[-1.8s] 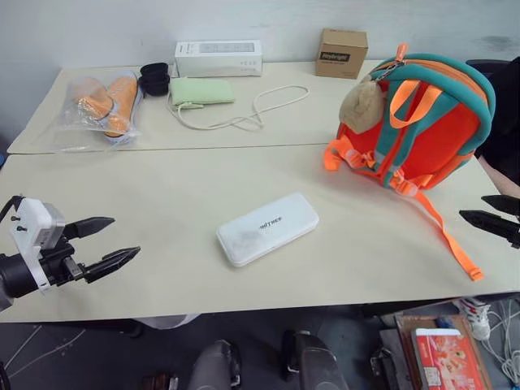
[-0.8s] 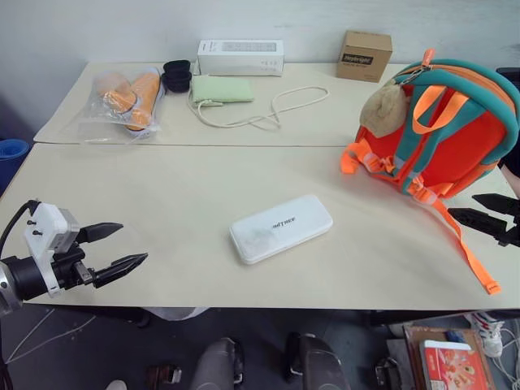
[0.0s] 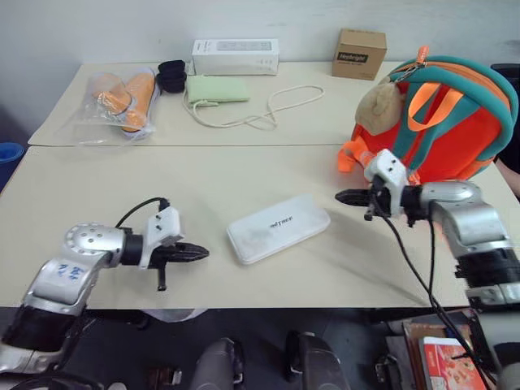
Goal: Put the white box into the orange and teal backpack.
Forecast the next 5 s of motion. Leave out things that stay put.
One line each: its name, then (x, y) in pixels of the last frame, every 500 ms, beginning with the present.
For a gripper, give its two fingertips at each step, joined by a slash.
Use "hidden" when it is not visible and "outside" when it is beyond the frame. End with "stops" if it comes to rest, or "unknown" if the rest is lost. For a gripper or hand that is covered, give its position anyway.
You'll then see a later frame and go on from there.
white box: (279, 229) (279, 229) (278, 230) (281, 229) (279, 225) (273, 206) (267, 173) (252, 146) (233, 127) (214, 64) (245, 94)
orange and teal backpack: (436, 128) (435, 128) (431, 127) (435, 129) (437, 132) (437, 131) (430, 129) (424, 122) (419, 117) (370, 149) (360, 167)
beige plush keychain: (379, 108) (379, 108) (375, 107) (379, 109) (381, 111) (380, 110) (375, 109) (371, 100) (363, 97) (320, 149) (318, 179)
left gripper: (207, 251)/(210, 253) (228, 236)/(231, 238) (221, 227)/(223, 230) (221, 231)/(223, 229) (261, 223)/(265, 219) (254, 208)/(258, 204) (246, 183)/(249, 178) (233, 160)/(235, 154) (219, 143)/(222, 137) (197, 89)/(199, 81) (218, 119)/(220, 113)
right gripper: (337, 195)/(335, 197) (327, 212)/(324, 214) (330, 227)/(327, 228) (333, 226)/(331, 227) (329, 226)/(327, 227) (337, 229)/(334, 231) (398, 191)/(382, 197) (415, 134)/(390, 138) (373, 127)/(359, 126) (360, 173)/(353, 173) (357, 196)/(352, 197)

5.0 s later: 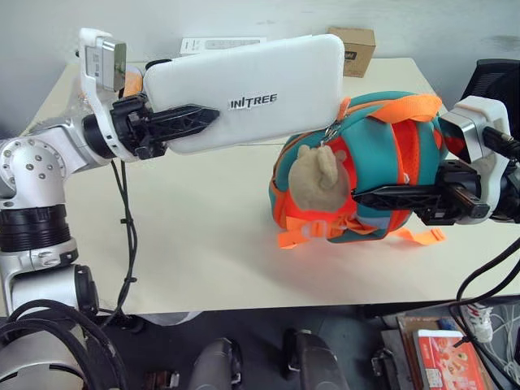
white box: (245, 94) (245, 112) (246, 131) (287, 149) (348, 161) hidden hidden hidden hidden hidden hidden
orange and teal backpack: (360, 167) (366, 166) (372, 165) (372, 167) (353, 171) (330, 170) (324, 169) (325, 170) (328, 170) (333, 170) (337, 173)
beige plush keychain: (318, 179) (325, 177) (331, 174) (332, 177) (320, 185) (303, 182) (297, 176) (299, 180) (302, 183) (302, 181) (273, 185)
left gripper: (218, 119)/(220, 113) (222, 130)/(224, 129) (226, 140)/(227, 145) (272, 149)/(273, 161) (320, 149)/(321, 176) (286, 136)/(290, 178) (280, 142)/(289, 189) (284, 151)/(288, 203) (292, 159)/(293, 214) (301, 160)/(309, 204) (266, 168)/(272, 190)
right gripper: (357, 196)/(352, 197) (365, 192)/(360, 193) (373, 188)/(368, 189) (369, 190)/(364, 191) (350, 195)/(344, 196) (336, 190)/(331, 191) (331, 183)/(326, 184) (333, 184)/(328, 185) (334, 184)/(329, 185) (333, 183)/(328, 183) (345, 186)/(341, 187)

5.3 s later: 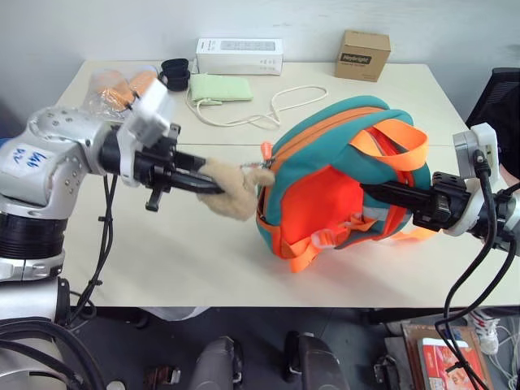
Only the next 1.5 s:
beige plush keychain: (232, 188) (231, 208) (232, 212) (232, 216)
left gripper: (223, 171)/(226, 191) (223, 188)/(226, 212) (223, 192)/(226, 219) (223, 196)/(227, 225)
right gripper: (364, 186)/(359, 186) (372, 194)/(365, 202) (379, 203)/(369, 220) (386, 212)/(374, 239)

